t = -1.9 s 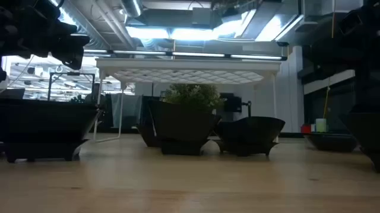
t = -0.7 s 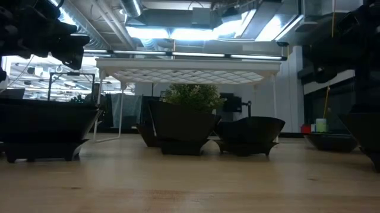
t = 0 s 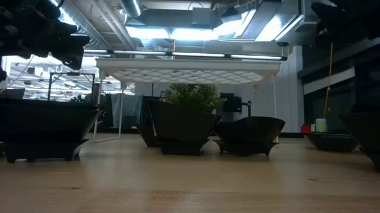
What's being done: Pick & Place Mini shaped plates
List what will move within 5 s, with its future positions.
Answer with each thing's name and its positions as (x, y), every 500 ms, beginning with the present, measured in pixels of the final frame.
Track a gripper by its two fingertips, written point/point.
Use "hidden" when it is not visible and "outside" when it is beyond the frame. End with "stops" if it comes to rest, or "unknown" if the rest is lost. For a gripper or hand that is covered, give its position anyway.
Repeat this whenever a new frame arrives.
robot's right gripper: outside/(311, 2) (306, 1)/(295, 12) outside/(306, 14) (347, 39)/(330, 54) (364, 37)/(339, 51) (369, 58)/(343, 63) (375, 78)/(351, 80) (371, 78)/(348, 80) (365, 114)/(345, 111) (362, 126)/(344, 121) (343, 116)/(328, 111)

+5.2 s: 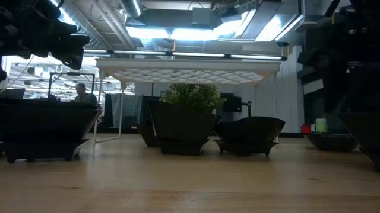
shallow black mini dish: (331, 142) (331, 142) (331, 142) (331, 142) (331, 142) (331, 142) (331, 142) (335, 128) (338, 114) (321, 74) (305, 47)
robot's right gripper: (336, 114)/(321, 108) (338, 114)/(324, 109) (340, 115)/(326, 110) (365, 120)/(345, 116) (359, 121)/(341, 117) (359, 135)/(340, 128) (359, 146)/(342, 138) (349, 138)/(347, 137) (348, 101)/(348, 101) (323, 54)/(323, 54) (308, 34)/(308, 34)

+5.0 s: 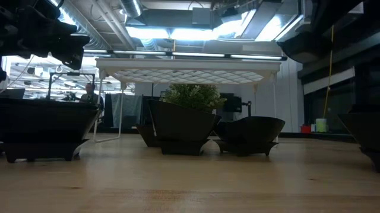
shallow black mini dish: (305, 47) (296, 44) (270, 32) (249, 37) (244, 48) (244, 54) (244, 60) (245, 64) stops
robot's right gripper: (308, 34)/(308, 34) (306, 33)/(306, 33) (279, 19)/(279, 19) (253, 28)/(253, 28) (251, 42)/(251, 42) (251, 50)/(251, 50) (249, 51)/(248, 50) (251, 41)/(245, 36) (289, 22)/(278, 21) outside/(369, 23) outside

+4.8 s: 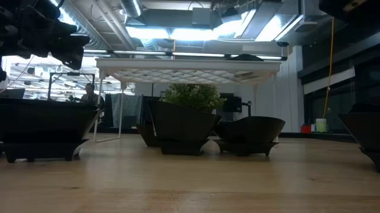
curved black mini dish: (372, 116) (372, 116) (373, 116) (373, 116) (369, 117) (366, 106) (359, 84) (348, 64) (327, 51) (280, 40) (252, 22)
angular glossy black bowl: (373, 131) (373, 131) (374, 131) (372, 131) (364, 131) stops
black footed saucer: (376, 160) (376, 160) (377, 159) (375, 159) (368, 158) stops
robot's right gripper: outside outside outside outside outside outside outside outside (362, 11)/(362, 11) (293, 3)/(293, 3) outside

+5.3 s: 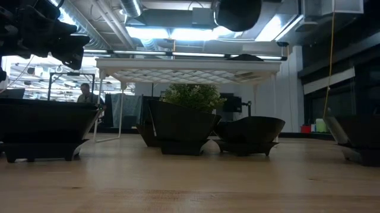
curved black mini dish: (237, 10) (247, 36) (248, 44) (248, 49) (246, 57) (246, 63) stops
robot's right gripper: outside (246, 18)/(246, 18) (246, 29)/(246, 29) (242, 31)/(243, 31) (241, 31)/(243, 31) (246, 32)/(250, 34) (271, 19)/(270, 24) (363, 58)/(343, 66) outside/(366, 85) outside/(379, 100) outside

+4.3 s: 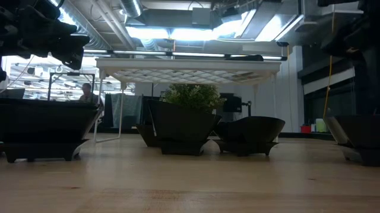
angular glossy black bowl: (365, 132) (364, 132) (364, 132) (361, 125) (338, 96) (286, 49) (223, 21) (187, 12) (190, 29) (192, 45) (194, 58)
robot's right gripper: outside/(378, 97) outside outside outside (379, 43)/(379, 43) outside outside outside (198, 23)/(198, 23) (194, 40)/(194, 40) (193, 45)/(193, 45)

